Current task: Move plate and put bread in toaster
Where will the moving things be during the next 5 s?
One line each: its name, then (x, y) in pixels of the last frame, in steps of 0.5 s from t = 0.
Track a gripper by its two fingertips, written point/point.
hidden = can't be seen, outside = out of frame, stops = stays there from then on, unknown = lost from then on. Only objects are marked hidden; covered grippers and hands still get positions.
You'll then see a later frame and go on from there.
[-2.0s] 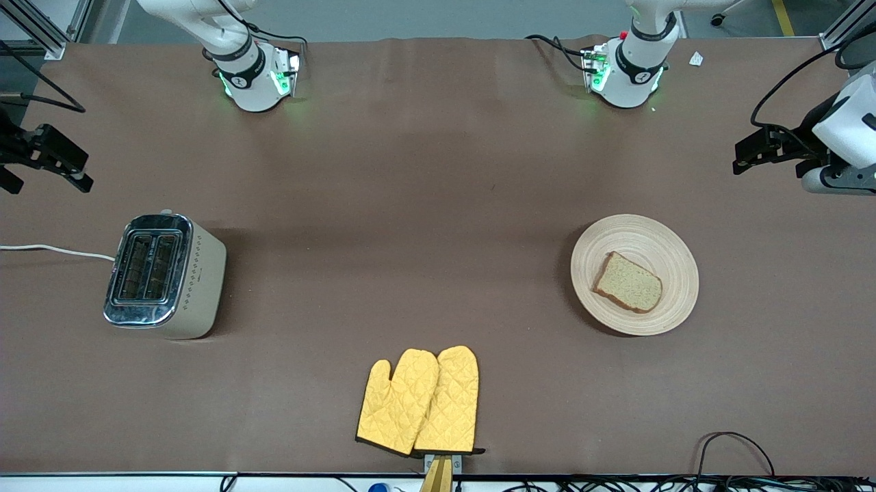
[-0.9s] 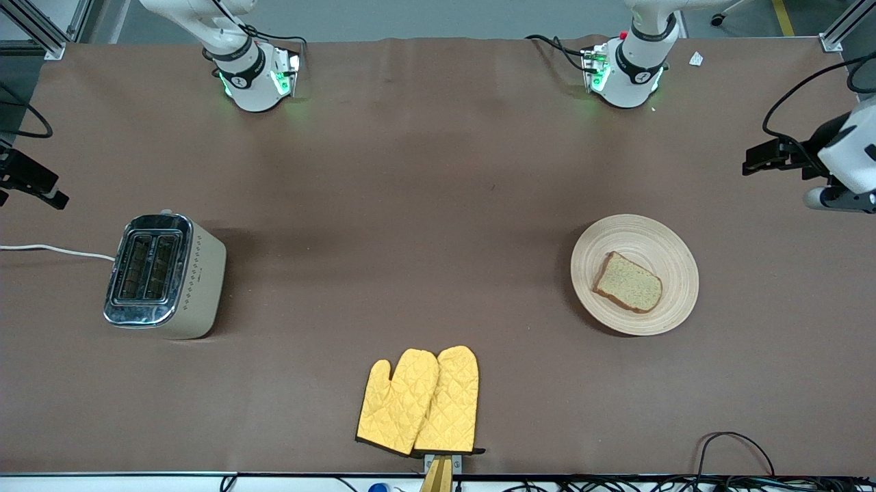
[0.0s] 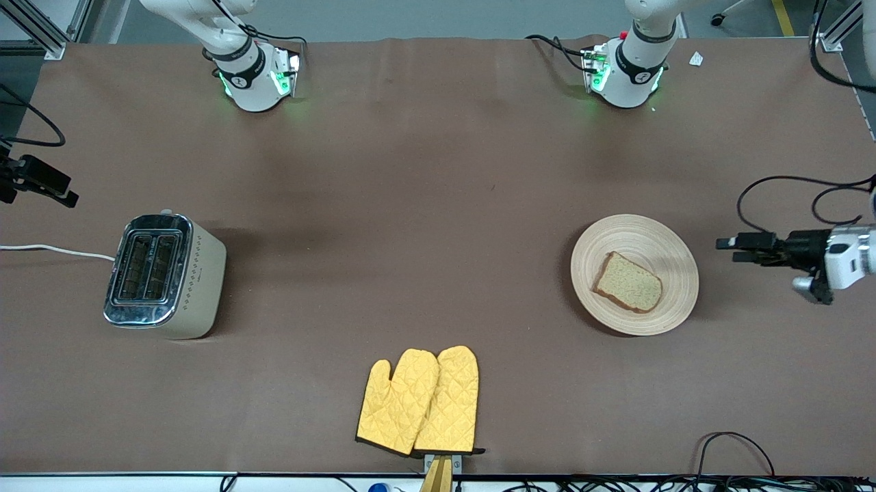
round wooden plate: (635, 275) (635, 275) (635, 275) (630, 273) (607, 270) (530, 277) (445, 291) (394, 291) (374, 284) (361, 276) (360, 277)
slice of bread: (628, 283) (628, 283) (628, 283) (623, 282) (600, 279) (523, 286) (440, 300) (392, 301) (373, 295) (360, 286) (357, 285)
robot's left gripper: (718, 244)/(734, 256) (695, 263)/(708, 272) (682, 264)/(691, 271) (679, 266)/(681, 267) (670, 260)/(670, 260) (583, 268)/(584, 269) (488, 280)/(490, 281) (447, 277)/(449, 277) (421, 263)/(422, 263) (409, 256)/(411, 256) (408, 257)/(410, 258)
robot's right gripper: (16, 198)/(73, 202) (16, 198)/(73, 202) (16, 198)/(73, 202) (16, 198)/(73, 202) (16, 198)/(73, 202) (8, 198)/(66, 202) (6, 197)/(65, 201) (13, 200)/(73, 201) (75, 231)/(131, 228) (79, 234)/(132, 231) (119, 244)/(168, 244)

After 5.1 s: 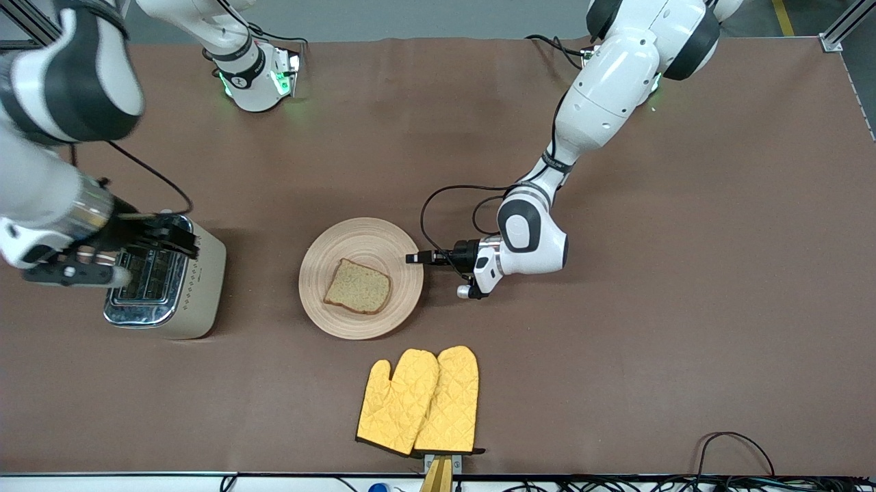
slice of bread: (357, 286) (357, 286) (357, 286) (357, 286) (357, 286) (359, 287) (357, 287) (289, 281) (221, 276) (152, 271) hidden
robot's left gripper: (405, 259)/(411, 259) (415, 273)/(432, 273) (483, 287)/(506, 287) (620, 270)/(656, 267) (714, 246)/(766, 243) (723, 215)/(778, 213) (717, 192)/(772, 190) (725, 189)/(780, 186) stops
robot's right gripper: (148, 253)/(196, 254) (226, 276)/(270, 280) (285, 289)/(324, 292) (308, 285)/(341, 291) (319, 286)/(340, 291) (331, 286)/(341, 289) (335, 286)/(337, 287) (304, 285)/(306, 285) (164, 266)/(168, 266) (95, 268)/(97, 268) (95, 272)/(97, 271)

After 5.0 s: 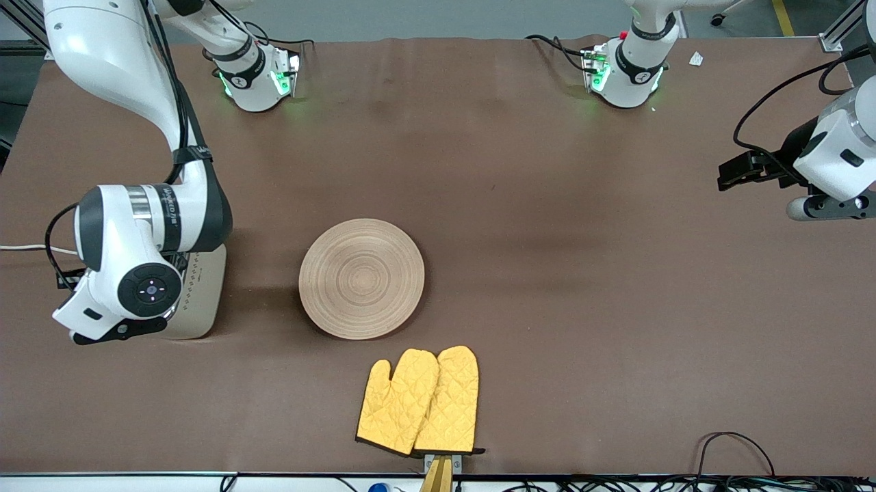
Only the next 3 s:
robot's left gripper: (721, 186)/(776, 183) (723, 186)/(778, 183) (727, 187)/(782, 183) (726, 187)/(782, 183) (726, 187)/(781, 184) (730, 188)/(786, 185) (740, 187)/(797, 186)
robot's right gripper: (95, 272)/(97, 271) (124, 265)/(134, 264) (125, 266)/(174, 267) (75, 239)/(127, 241) (59, 203)/(110, 204) (17, 196)/(71, 197) (22, 198)/(76, 199)

